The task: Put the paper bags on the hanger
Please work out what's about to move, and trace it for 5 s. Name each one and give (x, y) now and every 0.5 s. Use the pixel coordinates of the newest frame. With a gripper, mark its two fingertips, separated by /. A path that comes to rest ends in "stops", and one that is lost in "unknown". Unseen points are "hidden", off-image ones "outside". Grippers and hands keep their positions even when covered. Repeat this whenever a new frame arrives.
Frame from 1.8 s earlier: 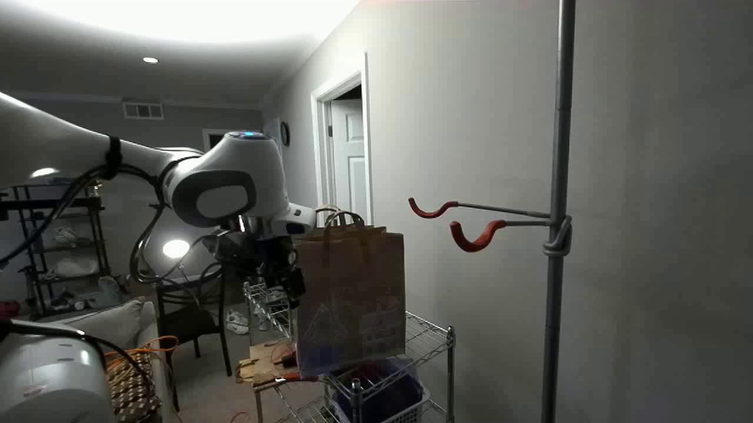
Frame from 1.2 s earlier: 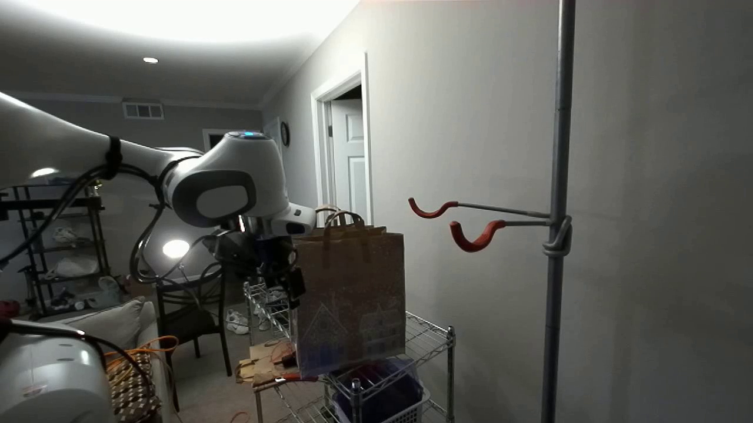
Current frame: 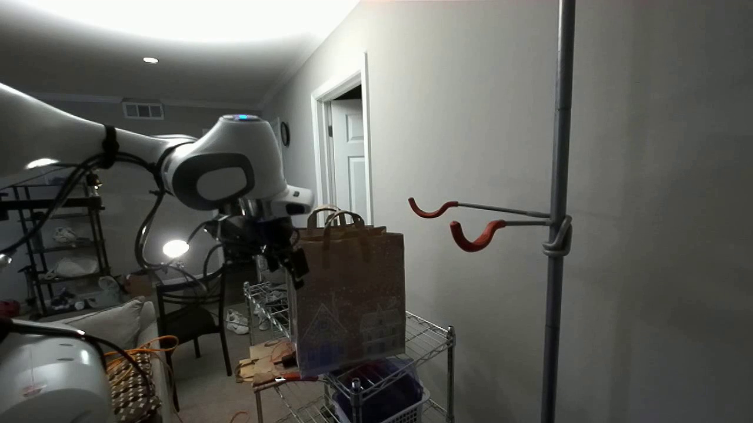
brown paper bag with dotted print: (349, 300) (349, 300) (349, 300) (349, 300) (349, 300) (349, 299) (347, 297) (347, 298) (348, 298) (350, 298) (343, 283)
gripper: (299, 286)/(276, 271) (311, 218)/(288, 213) (327, 213)/(305, 210) (328, 212)/(306, 209) (337, 220)/(316, 216) (352, 220)/(332, 211) (346, 218)/(327, 210) (346, 226)/(332, 223) (343, 223)/(338, 222) (341, 225)/(340, 225) (337, 207)/(337, 207)

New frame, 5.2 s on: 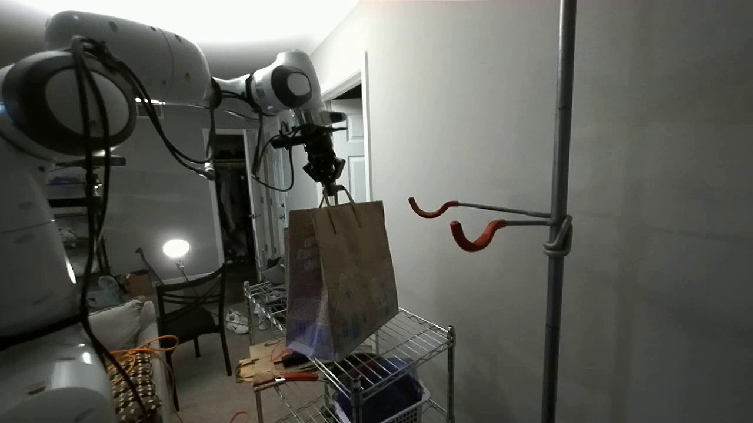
brown paper bag with dotted print: (340, 277) (333, 271) (330, 277) (306, 313) (297, 346) (320, 357) (340, 361) (367, 377) (438, 374) (435, 376) (470, 372)
gripper: (333, 195)/(332, 195) (322, 187)/(321, 187) (320, 192)/(319, 192) (306, 218)/(305, 218) (321, 232)/(320, 232) (333, 234)/(332, 234) (340, 236)/(339, 237) (374, 242)/(372, 243) (406, 230)/(405, 230) (417, 233)/(416, 233) (436, 220)/(434, 220)

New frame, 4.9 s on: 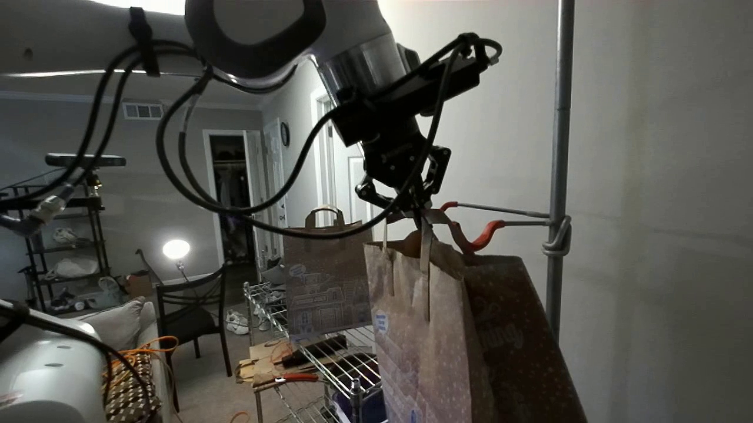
brown paper bag with dotted print: (466, 376) (481, 359) (495, 361) (495, 360) (497, 361) (503, 372) (500, 382) (497, 388) (494, 394) stops
gripper: (426, 229)/(425, 229) (453, 206)/(452, 207) (469, 212)/(468, 213) (480, 206)/(479, 207) (483, 209)/(482, 210) (485, 228)/(484, 229) (487, 228)/(477, 235) (502, 207)/(467, 232) (491, 175)/(440, 213) (424, 173)/(376, 201) (343, 199)/(305, 208)

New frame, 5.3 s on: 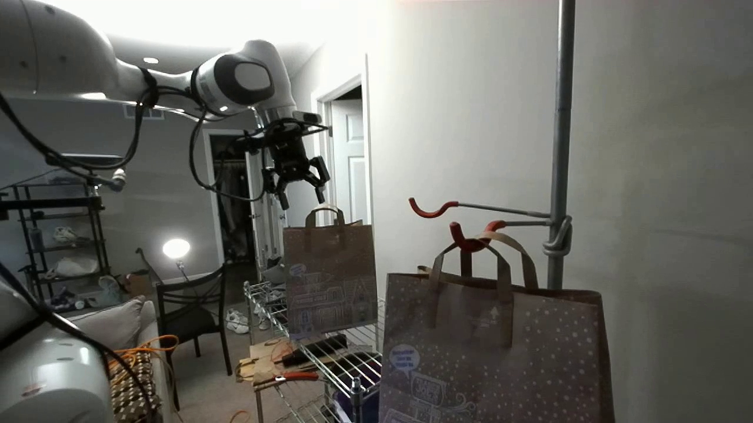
brown paper bag with house print: (329, 281) (329, 281) (329, 281) (329, 281) (329, 281) (329, 281) (328, 281) (327, 281) (326, 280) (329, 270) (332, 261)
gripper: (321, 203)/(289, 209) (327, 210)/(304, 209) (326, 212)/(307, 209) (324, 212)/(305, 207) (318, 221)/(306, 210) (318, 219)/(309, 207) (325, 223)/(319, 218) (324, 226)/(323, 225) (321, 221)/(321, 221) (321, 201)/(320, 201) (332, 192)/(331, 193)

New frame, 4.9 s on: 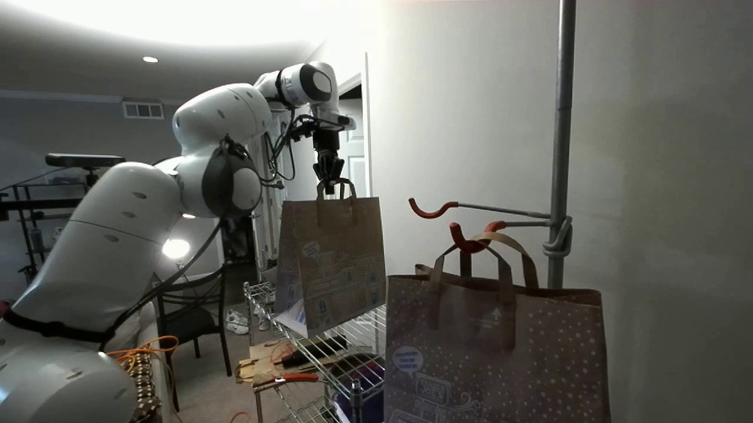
brown paper bag with house print: (331, 262) (341, 257) (351, 253) (369, 257) (368, 257) (366, 256) (368, 257) (380, 261) (391, 270) (376, 281) (380, 289)
gripper: (331, 194)/(330, 194) (342, 177)/(340, 178) (358, 167)/(356, 167) (364, 167)/(362, 167) (364, 167)/(362, 167) (364, 167)/(362, 167) (364, 167)/(362, 167) (379, 171)/(377, 171) (389, 184)/(387, 184) (393, 191)/(390, 191) (408, 193)/(406, 193)

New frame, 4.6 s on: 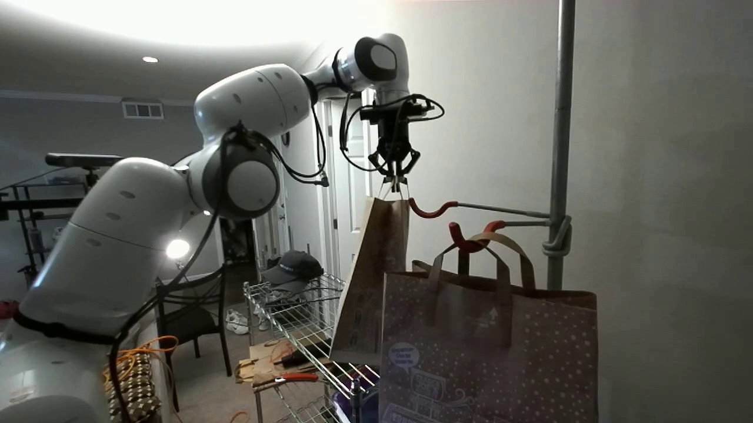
brown paper bag with house print: (373, 283) (382, 290) (391, 297) (398, 303) (393, 303) (392, 302) (397, 307) (400, 313) (403, 316) (409, 318) (409, 318)
gripper: (397, 192)/(395, 192) (409, 193)/(407, 193) (408, 201)/(407, 201) (408, 212)/(406, 211) (405, 211)/(403, 211) (403, 210)/(401, 209) (405, 215)/(404, 215) (407, 222)/(404, 222) (412, 217)/(394, 214) (410, 201)/(380, 197) (377, 171)/(350, 174)

